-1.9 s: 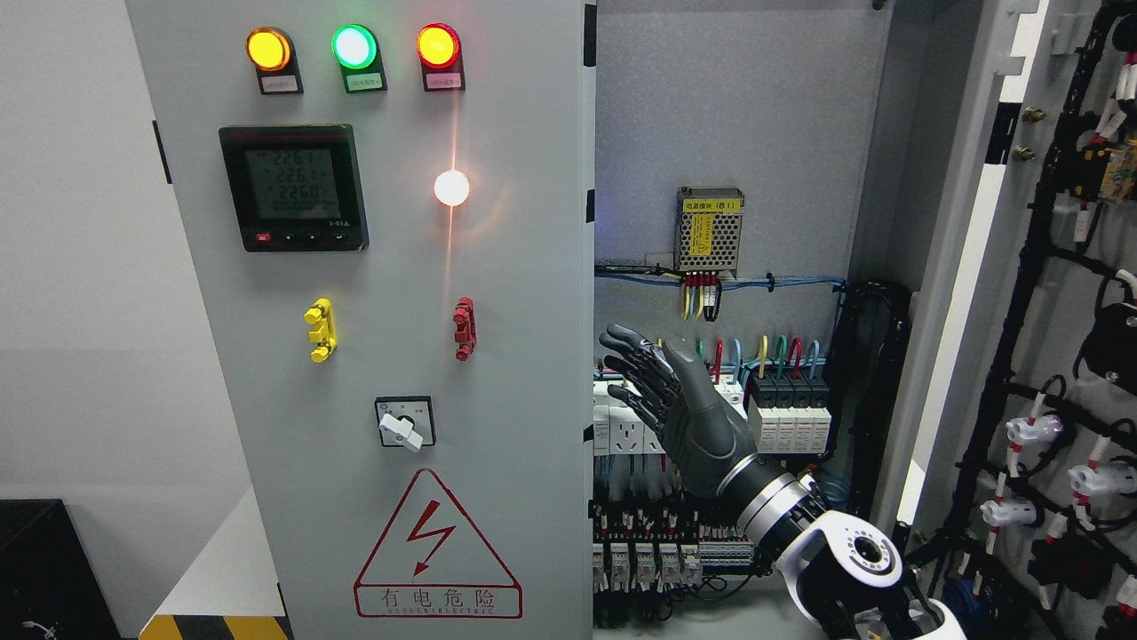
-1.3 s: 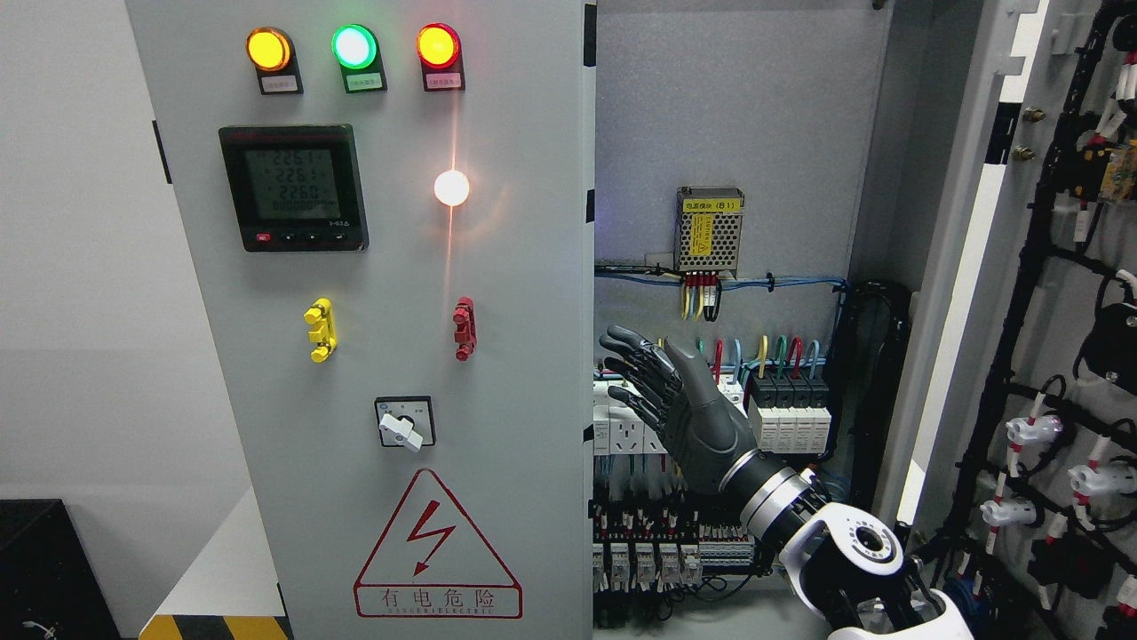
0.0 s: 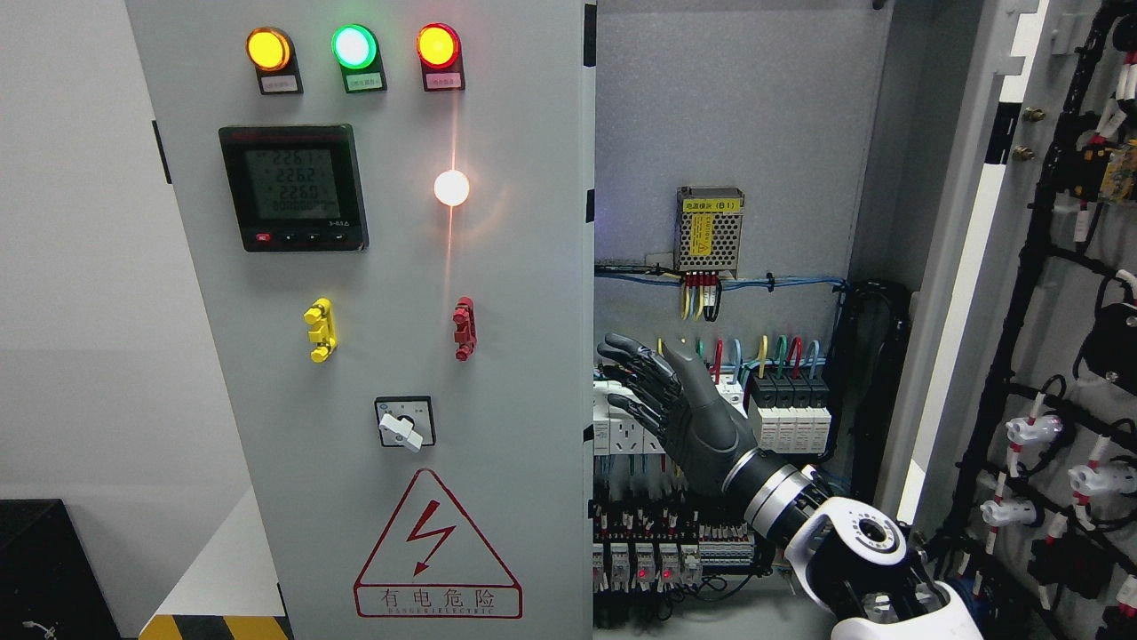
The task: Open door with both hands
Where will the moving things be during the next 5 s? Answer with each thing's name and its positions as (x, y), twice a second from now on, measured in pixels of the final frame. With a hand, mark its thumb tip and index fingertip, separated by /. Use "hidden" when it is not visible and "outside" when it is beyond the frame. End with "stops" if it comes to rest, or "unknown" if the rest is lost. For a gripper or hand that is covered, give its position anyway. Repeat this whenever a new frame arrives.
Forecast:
right robot hand: (664, 345)/(606, 338) (663, 338)/(606, 331) (657, 338)/(595, 331) (649, 338)/(585, 332) (643, 340)/(581, 338) (641, 334)/(579, 333) stops

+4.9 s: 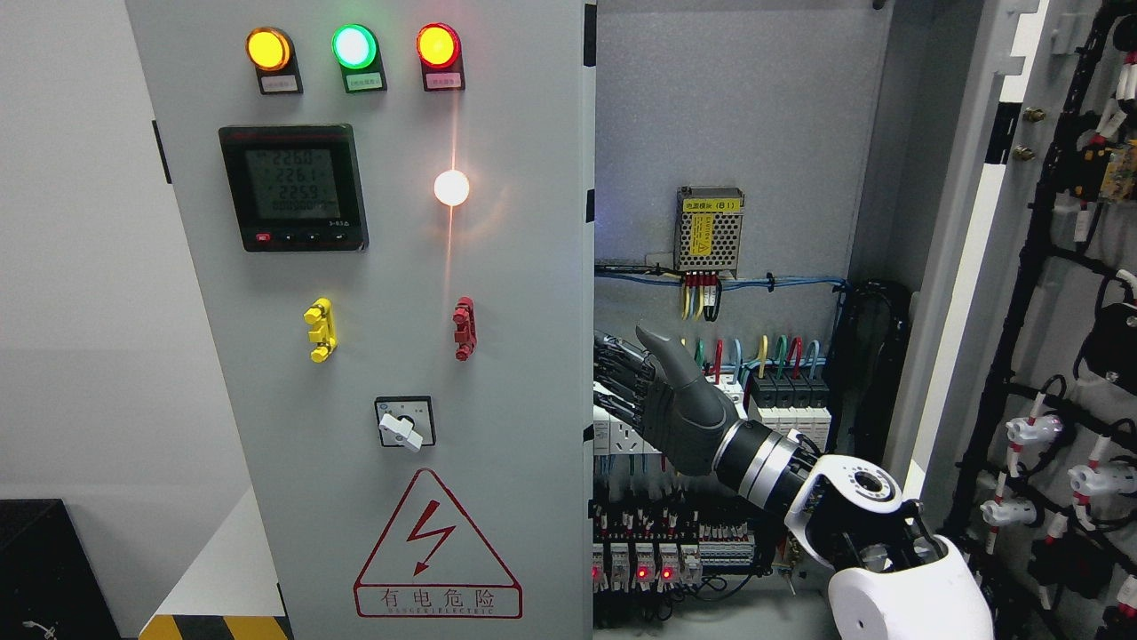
gray cabinet door with meter and warning sign: (384, 306) (384, 306) (383, 306) (381, 306) (380, 306) (380, 306) (350, 306) (300, 306) (250, 306) (215, 303) (208, 302)
right robot hand: (636, 327)/(576, 332) (634, 329)/(574, 336) (633, 330)/(573, 337) (633, 331)/(571, 338) (633, 331)/(570, 338) (631, 329)/(569, 337) (631, 332)/(566, 340) (633, 339)/(561, 345) (634, 347)/(556, 351) (633, 363)/(552, 366) (614, 411)/(531, 412)

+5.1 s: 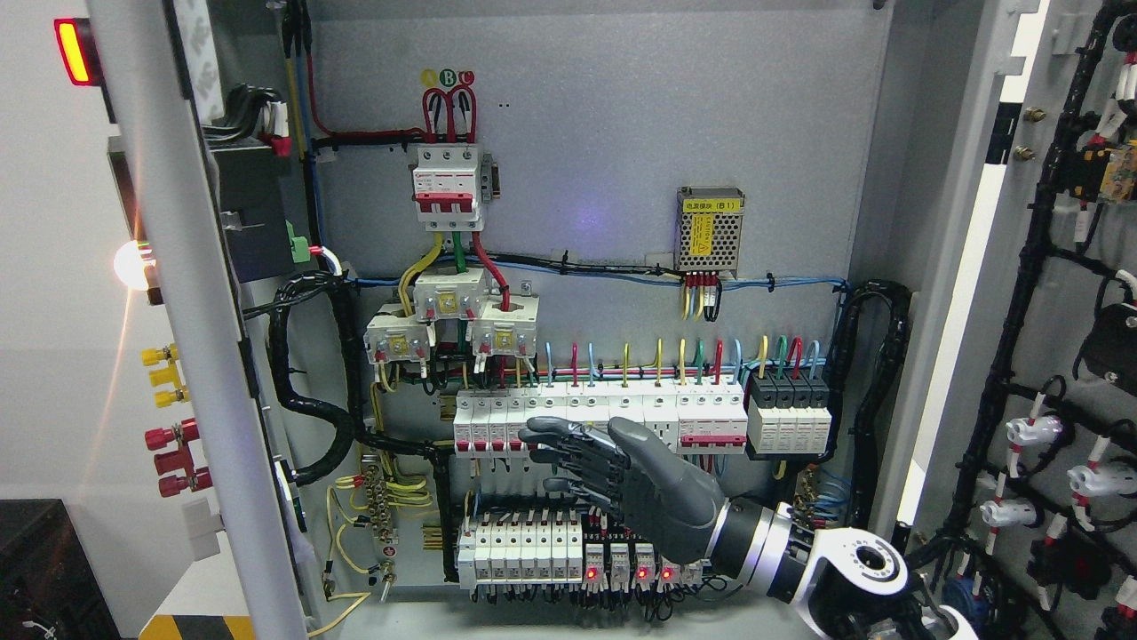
gray cabinet door with meter and warning sign: (208, 302) (208, 302) (208, 302) (208, 302) (208, 302) (176, 300) (137, 305) (118, 322) (112, 334) stops
right robot hand: (609, 423)/(526, 423) (569, 519)/(478, 519) (529, 589)/(434, 587) (487, 633)/(389, 636) outside outside outside outside outside outside (384, 635)/(345, 638)

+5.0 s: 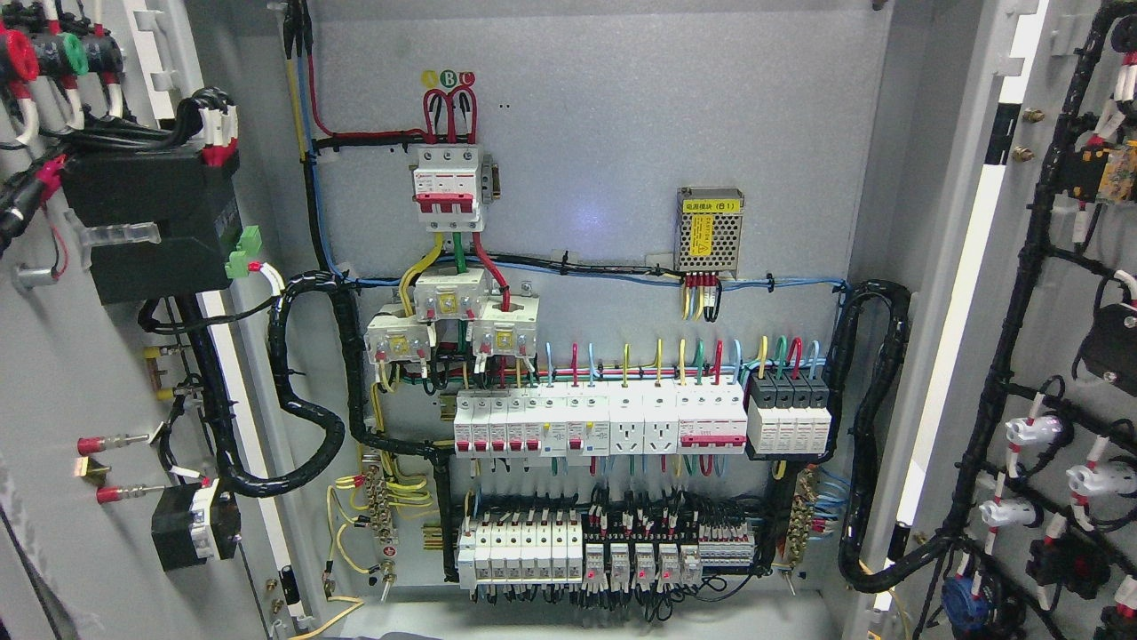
left robot hand: outside outside outside outside outside outside outside outside outside (183, 638)/(226, 611) (125, 632)/(171, 601)
right robot hand: (384, 635)/(345, 638) (480, 596)/(389, 592) (602, 592)/(543, 578) (685, 594)/(635, 583) (776, 583)/(735, 567) (838, 597)/(804, 583) (921, 599)/(890, 584) (981, 577)/(943, 587) (1042, 561)/(1017, 605) (1087, 548)/(1069, 571) outside

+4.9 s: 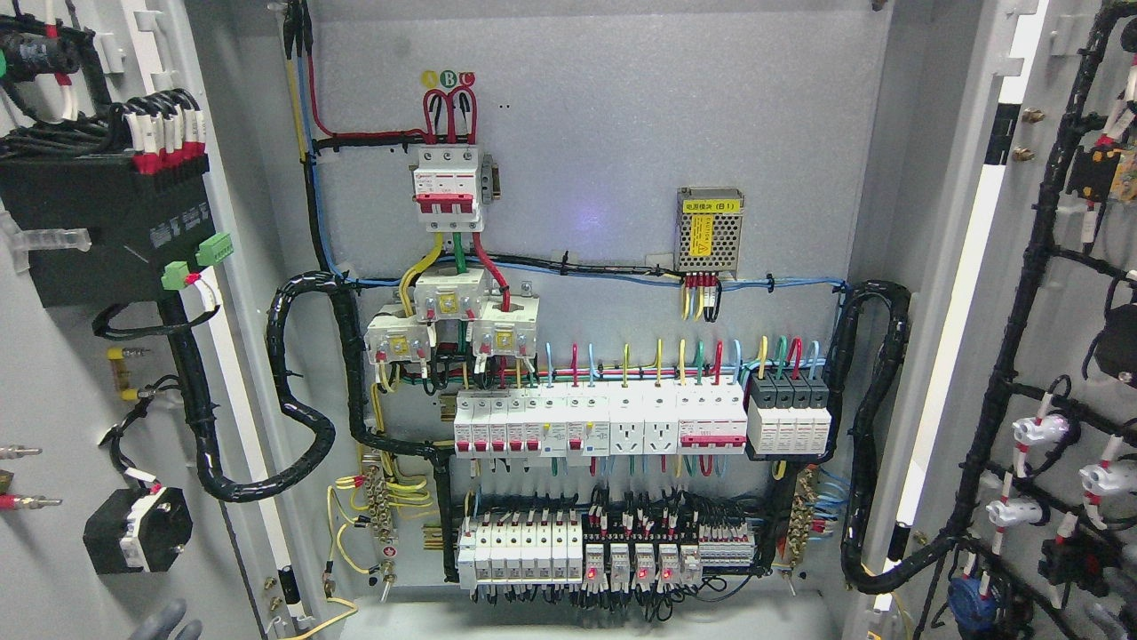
left robot hand: (135, 635)/(181, 603) (81, 622)/(127, 595) (24, 599)/(61, 581) (0, 596)/(15, 577) outside outside outside outside outside outside outside

